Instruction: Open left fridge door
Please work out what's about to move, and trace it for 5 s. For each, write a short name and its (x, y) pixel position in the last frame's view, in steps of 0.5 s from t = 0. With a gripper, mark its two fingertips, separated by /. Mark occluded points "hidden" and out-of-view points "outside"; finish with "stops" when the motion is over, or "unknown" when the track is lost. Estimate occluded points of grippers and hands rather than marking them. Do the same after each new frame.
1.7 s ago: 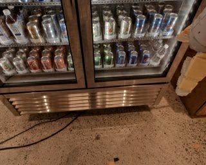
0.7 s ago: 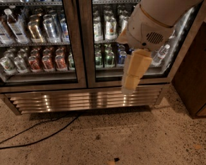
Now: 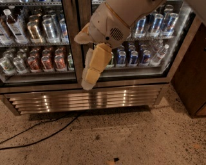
robot gripper: (75, 39)/(86, 88) (72, 43)/(85, 89) (62, 52)/(79, 95) (49, 65)/(69, 102) (45, 69)/(66, 105) (51, 69)/(62, 113) (57, 68)/(61, 116) (62, 66)/(61, 117) (69, 63)/(60, 118) (69, 59)/(58, 116) (66, 50)/(53, 111)

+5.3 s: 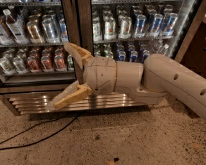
steel-framed glass fridge door: (40, 45) (40, 45) (40, 45) (44, 48) (37, 55) (35, 61) (34, 67) (35, 70) (40, 67) (46, 64) (48, 63)
robot gripper: (64, 44)/(48, 107) (66, 42)/(46, 102) (65, 39)/(40, 95) (65, 39)/(40, 95) (65, 38)/(41, 95) (63, 40)/(40, 96) (61, 41)/(40, 96) (63, 41)/(39, 94) (73, 38)/(39, 88) (83, 35)/(39, 82) (86, 34)/(41, 68)

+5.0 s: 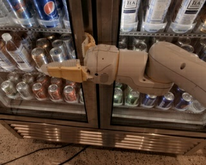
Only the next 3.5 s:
steel-framed glass fridge door: (48, 63) (48, 63) (46, 63) (43, 63) (39, 63) (25, 97) (28, 81) (23, 65)
robot gripper: (86, 34)/(41, 68) (86, 34)/(50, 57) (69, 39)/(51, 55) (51, 47)/(47, 56) (47, 55)/(47, 57) (46, 55)/(46, 57) (45, 57)/(45, 60) (43, 62)/(42, 65)

